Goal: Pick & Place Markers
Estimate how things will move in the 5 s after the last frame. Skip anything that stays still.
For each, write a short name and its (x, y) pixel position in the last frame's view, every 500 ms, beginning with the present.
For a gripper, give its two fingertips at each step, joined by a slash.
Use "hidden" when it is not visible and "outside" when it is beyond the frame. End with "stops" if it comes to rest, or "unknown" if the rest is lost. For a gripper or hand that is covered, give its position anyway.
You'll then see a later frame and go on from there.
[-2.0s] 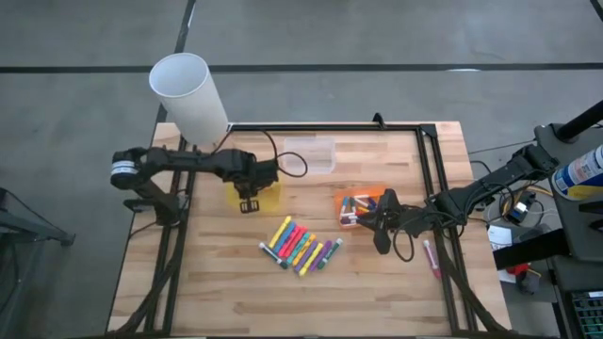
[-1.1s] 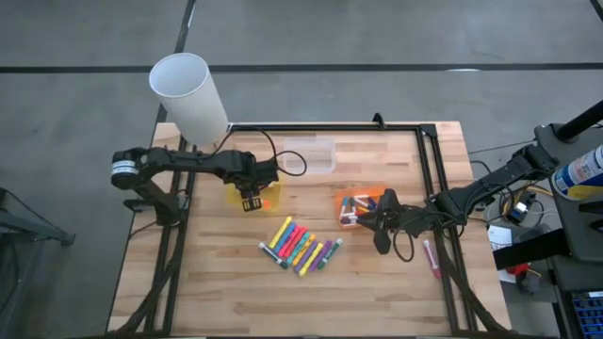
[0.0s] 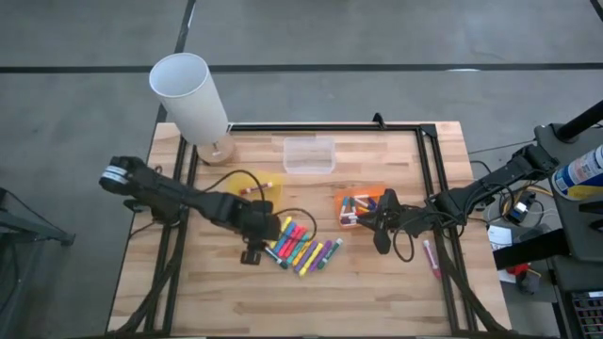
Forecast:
dark green whiteboard marker: (273, 255) (273, 255) (274, 255) (280, 250) (272, 234) (265, 197) stops
pink highlighter: (289, 241) (289, 241) (290, 241) (298, 228) stops
coral red highlighter: (295, 243) (295, 243) (296, 243) (304, 227) stops
teal highlighter: (299, 248) (299, 248) (300, 248) (307, 232) stops
robot's left gripper: (272, 234)/(270, 243) (271, 244)/(269, 252) (269, 246)/(268, 255) (269, 249)/(269, 252) (264, 232)/(264, 235) (252, 197)/(253, 201) (247, 187)/(248, 190) (248, 190)/(249, 193) (248, 177)/(252, 185) (252, 206)/(254, 213) (257, 218)/(257, 218)

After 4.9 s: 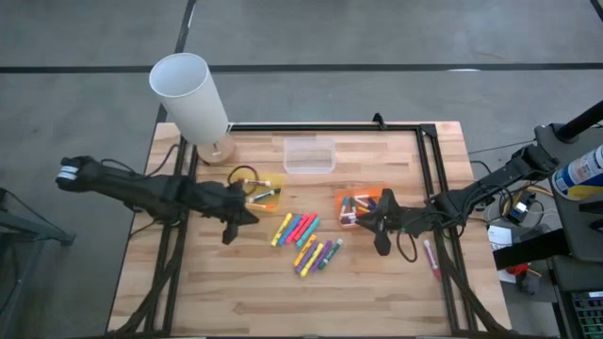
orange highlighter: (304, 250) (304, 250) (304, 250) (304, 250) (304, 250) (304, 250) (304, 250) (304, 250) (304, 250) (300, 245) (297, 241)
robot's left gripper: (258, 218)/(258, 218) (246, 217)/(246, 217) (236, 213)/(236, 213) (232, 212)/(232, 212) (239, 219)/(239, 219) stops
robot's right gripper: (355, 221)/(356, 218) (349, 237)/(348, 234) (340, 241)/(340, 238) (334, 236)/(334, 233) (335, 238)/(335, 234) (327, 230)/(326, 227) (324, 243)/(321, 234) (331, 248)/(328, 241) (329, 252)/(325, 246) (328, 251)/(327, 248) (320, 251)/(318, 248)

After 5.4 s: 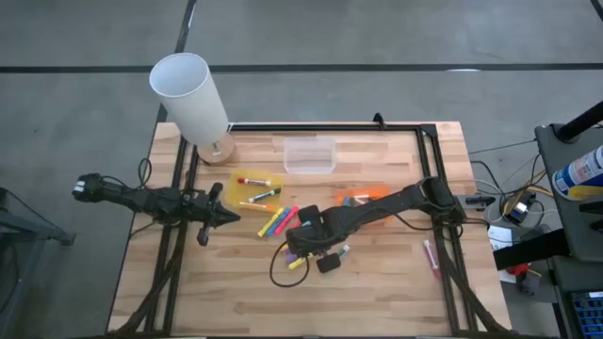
purple highlighter: (302, 253) (302, 224) (301, 186) (303, 158) (304, 151) (304, 154) (303, 156) hidden (303, 156) stops
robot's right gripper: (312, 243)/(311, 240) (311, 217)/(310, 214) (313, 180)/(314, 177) (311, 156)/(311, 153) (313, 151)/(314, 148) (311, 151)/(314, 146) (308, 154)/(311, 146) (296, 168)/(298, 161) (291, 199)/(290, 192) (296, 237)/(294, 229) (306, 255)/(304, 248)

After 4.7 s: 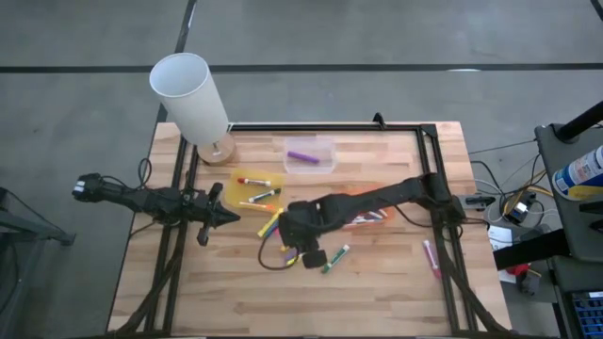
yellow highlighter: (303, 255) (303, 255) (303, 255) (303, 255) (303, 255) (303, 255) (304, 258) (301, 259) (297, 239) (300, 224) (301, 192)
robot's right gripper: (298, 247)/(296, 239) (309, 256)/(307, 248) (309, 256)/(308, 250) (311, 257)/(309, 250) (311, 261)/(308, 251) (312, 259)/(309, 250) (313, 259)/(311, 253) (308, 258)/(307, 255) (305, 237)/(304, 233) (308, 224)/(307, 220) (310, 195)/(310, 191)

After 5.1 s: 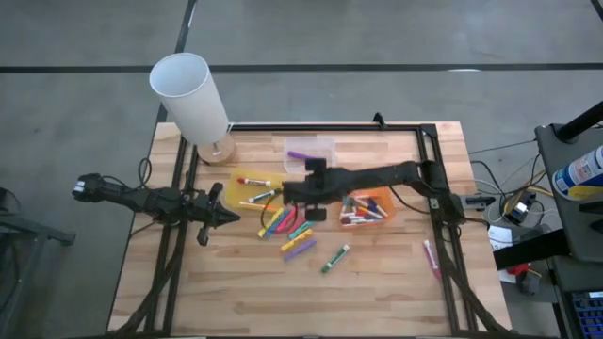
yellow highlighter: (301, 185) (302, 154) (302, 153) (302, 161) hidden (302, 161) stops
robot's right gripper: (311, 188)/(311, 184) (311, 155)/(312, 152) (306, 153)/(308, 148) (305, 156)/(309, 146) (297, 176)/(300, 166) (293, 205)/(293, 194) (298, 245)/(295, 235) (304, 252)/(301, 241) (308, 252)/(306, 244) stops

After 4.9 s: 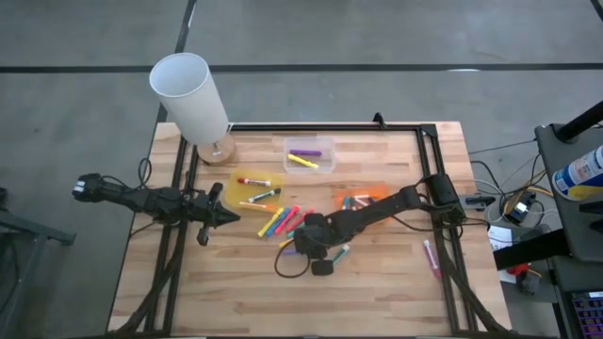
purple highlighter: (301, 250) (299, 245) (301, 228) (309, 196) (310, 162) (308, 155) (303, 164) stops
robot's right gripper: (308, 252)/(307, 248) (307, 246)/(307, 243) (316, 222)/(315, 218) (319, 197)/(319, 193) (321, 161)/(322, 158) (314, 156)/(316, 153) (311, 157)/(314, 151) (305, 177)/(306, 168) (294, 221)/(292, 212) (295, 236)/(293, 228) (300, 244)/(298, 237)

